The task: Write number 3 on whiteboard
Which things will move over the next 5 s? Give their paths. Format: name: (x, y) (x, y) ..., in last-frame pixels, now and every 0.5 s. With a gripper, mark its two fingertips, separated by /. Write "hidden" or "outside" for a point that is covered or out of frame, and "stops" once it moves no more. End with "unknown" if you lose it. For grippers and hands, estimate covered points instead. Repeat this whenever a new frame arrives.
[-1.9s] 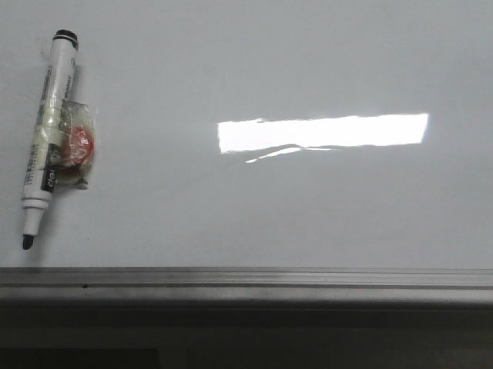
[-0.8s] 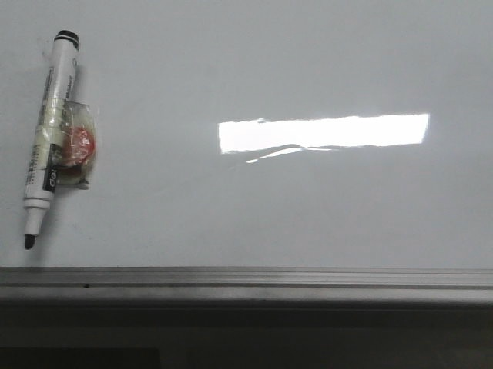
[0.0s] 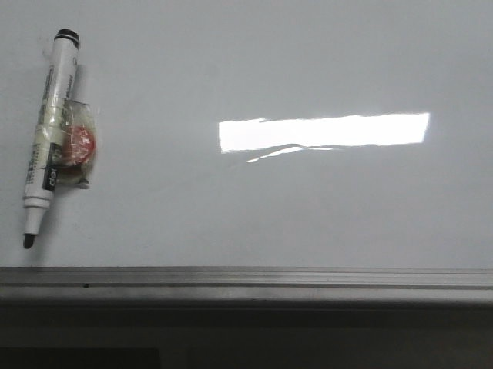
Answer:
white marker with taped red magnet: (53, 138) (53, 138) (53, 138) (53, 138) (57, 138) (79, 134) (128, 113) (177, 138) (180, 139) (197, 71) (214, 3)
left black gripper: outside outside outside outside (80, 165)/(55, 154) (90, 167)/(67, 156) (123, 157)/(103, 140) (157, 188)/(140, 155) (157, 197)/(138, 155) (127, 169)/(104, 118) (97, 141)/(71, 80)
right black gripper: outside outside outside outside outside outside outside (219, 125)/(236, 120) (169, 121)/(199, 125) outside outside

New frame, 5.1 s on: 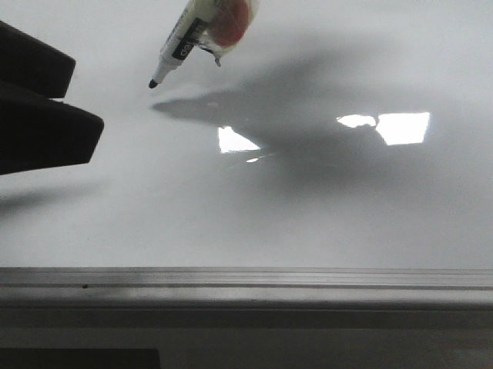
white marker with taped red magnet: (213, 2) (251, 4) (262, 42) (227, 69) (166, 81) (153, 79) (105, 83) (72, 110) stops
left black gripper: (96, 140)/(69, 78) (96, 139)/(69, 78) (98, 137)/(70, 76) (116, 146)/(87, 91) (146, 164)/(115, 118) (147, 163)/(118, 125) (114, 152)/(88, 136) (92, 160)/(53, 130) (106, 157)/(19, 52) outside outside
right black gripper: outside outside (270, 15)/(300, 17) (228, 21)/(263, 22) (157, 29)/(202, 31) (141, 28)/(188, 29) outside outside outside outside outside

